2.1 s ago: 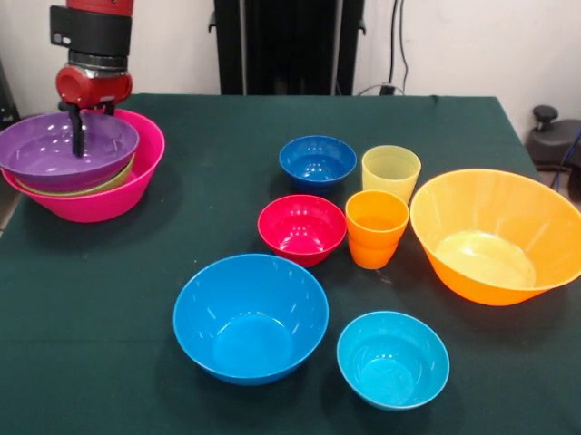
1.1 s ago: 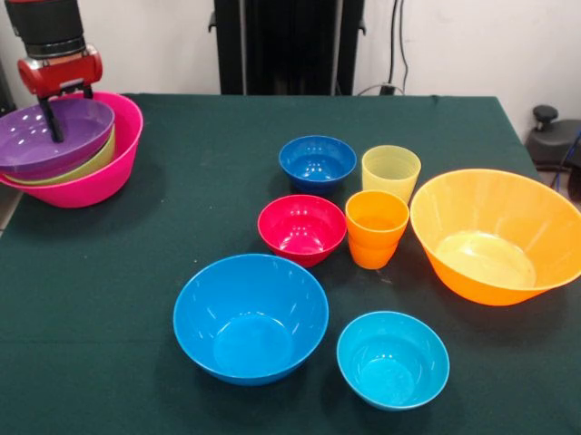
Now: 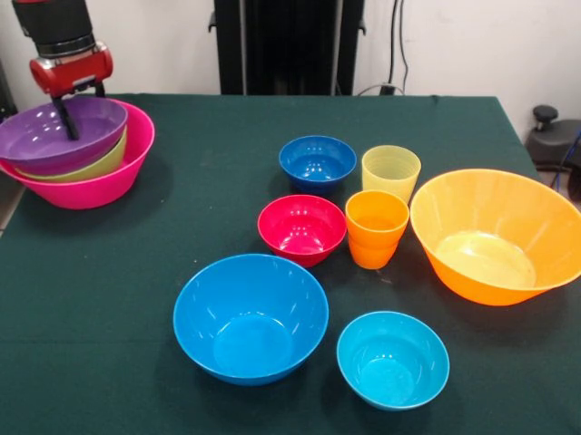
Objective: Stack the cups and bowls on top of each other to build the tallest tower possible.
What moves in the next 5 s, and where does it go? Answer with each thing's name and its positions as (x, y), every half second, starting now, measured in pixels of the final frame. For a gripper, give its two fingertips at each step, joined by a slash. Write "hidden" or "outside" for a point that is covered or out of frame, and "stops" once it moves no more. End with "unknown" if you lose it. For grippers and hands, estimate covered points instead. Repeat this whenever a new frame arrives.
large pink bowl: (74, 153) (76, 152) (93, 146) (108, 144) (115, 142) (118, 140) stops
green bowl: (68, 150) (76, 150) (93, 146) (108, 144) (115, 142) (118, 140) stops
purple bowl: (60, 136) (68, 140) (86, 141) (102, 140) (109, 137) (111, 135) stops
gripper: (109, 125)/(86, 135) (123, 133)/(101, 142) (150, 137)/(129, 146) (162, 135)/(143, 144) (168, 133)/(149, 141) (169, 132)/(150, 140) (169, 118)/(150, 126) (148, 61)/(127, 70) outside/(71, 3) outside outside

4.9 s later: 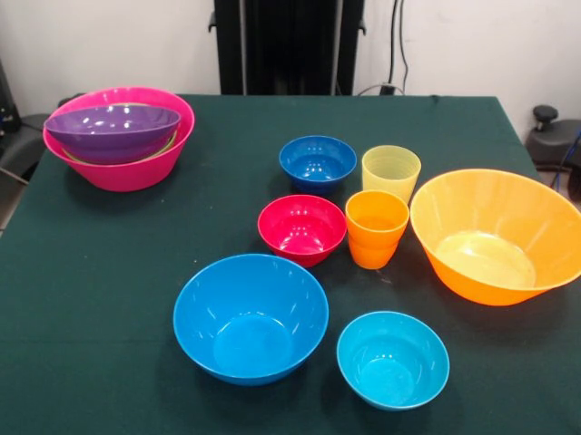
gripper: outside outside outside outside outside outside outside (240, 53)/(224, 64) (232, 98)/(214, 108) (223, 97)/(206, 106) (234, 106)/(216, 116)

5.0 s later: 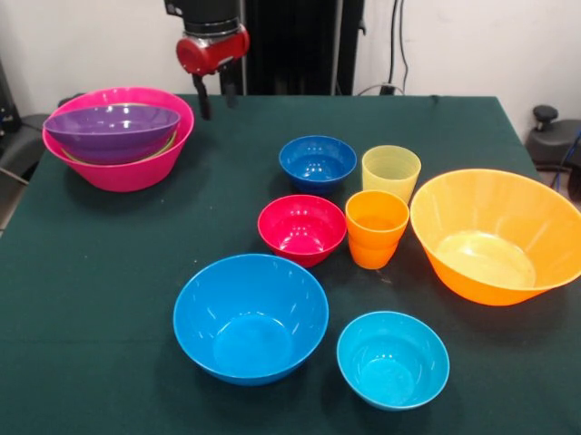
gripper: (234, 106)/(216, 116) (255, 125)/(234, 135) (250, 131)/(228, 141) (237, 139)/(213, 148) (250, 154)/(225, 162) (269, 159)/(244, 170) (270, 164)/(244, 177) (234, 142)/(204, 155) (223, 82)/(189, 102) (266, 87)/(231, 111) (294, 95)/(260, 121)

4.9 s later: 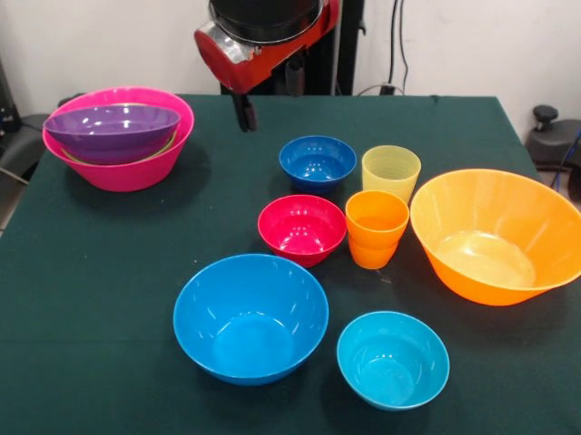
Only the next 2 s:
gripper: (291, 95)/(257, 121) (311, 56)/(278, 85) outside outside outside

